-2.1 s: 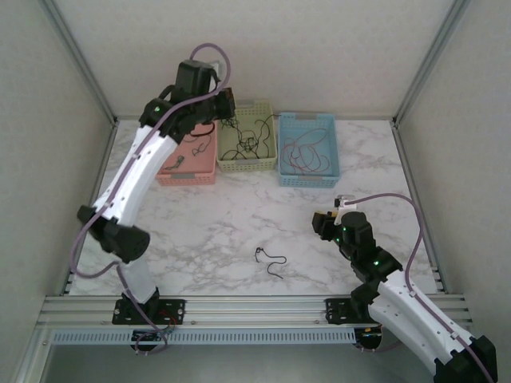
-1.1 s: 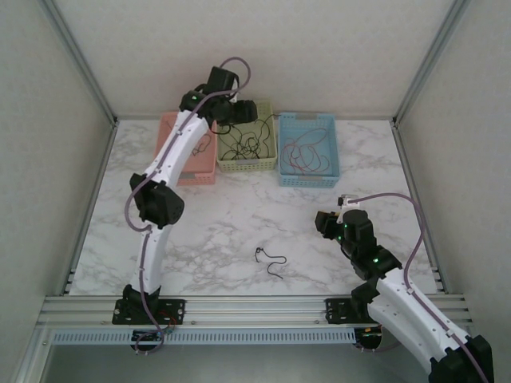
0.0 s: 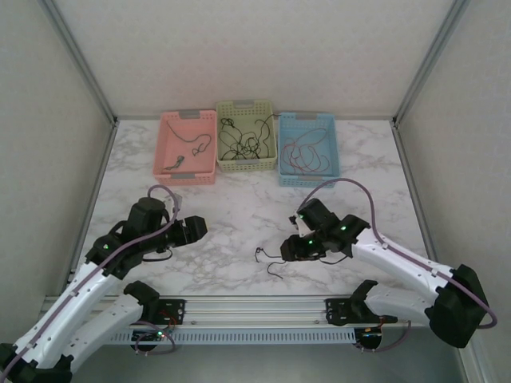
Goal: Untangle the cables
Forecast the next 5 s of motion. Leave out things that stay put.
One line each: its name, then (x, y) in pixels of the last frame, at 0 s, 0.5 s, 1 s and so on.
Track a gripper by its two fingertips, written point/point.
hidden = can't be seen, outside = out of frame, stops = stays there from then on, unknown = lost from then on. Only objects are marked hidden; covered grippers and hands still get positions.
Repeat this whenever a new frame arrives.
short black cable: (270, 261) (270, 261) (270, 261) (270, 261) (272, 260) (276, 261) (260, 222) (251, 213) (249, 211) (249, 211) (245, 209)
robot's left gripper: (188, 229)/(205, 225) (187, 228)/(204, 224) (184, 227)/(202, 223) (184, 227)/(202, 223) (184, 227)/(202, 223) (185, 227)/(202, 223) (193, 222)/(208, 218) (210, 216)/(219, 213) (235, 212)/(241, 209) (250, 216)/(254, 214) (251, 210)/(252, 210)
robot's right gripper: (284, 256)/(293, 255) (273, 270)/(284, 267) (273, 276)/(283, 272) (272, 278)/(282, 273) (274, 278)/(280, 275) (274, 275)/(275, 275) (257, 246)/(257, 246) (248, 239)/(248, 238) stops

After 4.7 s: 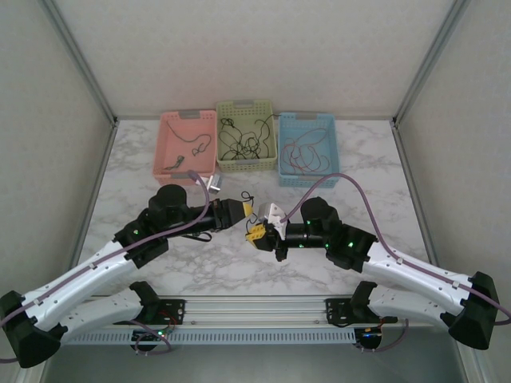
short black cable: (249, 211) (240, 208) (233, 205) (230, 202) (227, 188) (238, 138) (246, 130) (253, 135) stops
long black cable: (258, 140) (258, 140) (258, 140) (258, 140) (258, 140) (258, 140) (259, 137) (262, 130) stops
robot's left gripper: (251, 212)/(254, 211) (244, 210)/(244, 210) (200, 208)/(200, 208) (186, 214)/(186, 214) (210, 198)/(210, 198) (239, 127)/(239, 127) (249, 128)/(249, 128) (252, 156)/(252, 156) (238, 153)/(252, 151) (231, 142)/(247, 140) (217, 180)/(234, 179)
robot's right gripper: (247, 237)/(247, 237) (247, 236)/(247, 235) (259, 216)/(260, 216) (299, 199)/(299, 198) (292, 204)/(293, 204) (298, 216)/(298, 216) (298, 218)/(298, 218) stops

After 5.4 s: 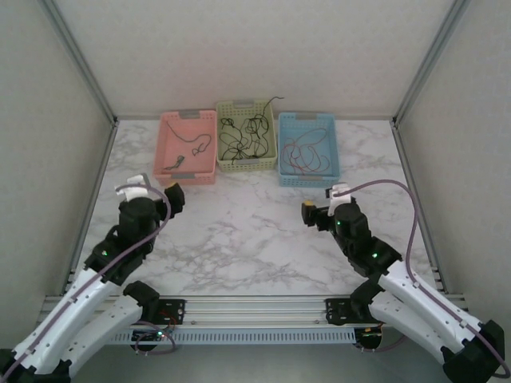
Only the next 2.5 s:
robot's left gripper: (141, 194)/(173, 185) (126, 204)/(156, 192) (130, 200)/(158, 190) (147, 190)/(175, 186) stops
robot's right gripper: (308, 202)/(336, 198) (355, 197)/(381, 206) (358, 190)/(381, 200) (344, 186)/(364, 190) (340, 185)/(367, 189) (340, 185)/(367, 189)

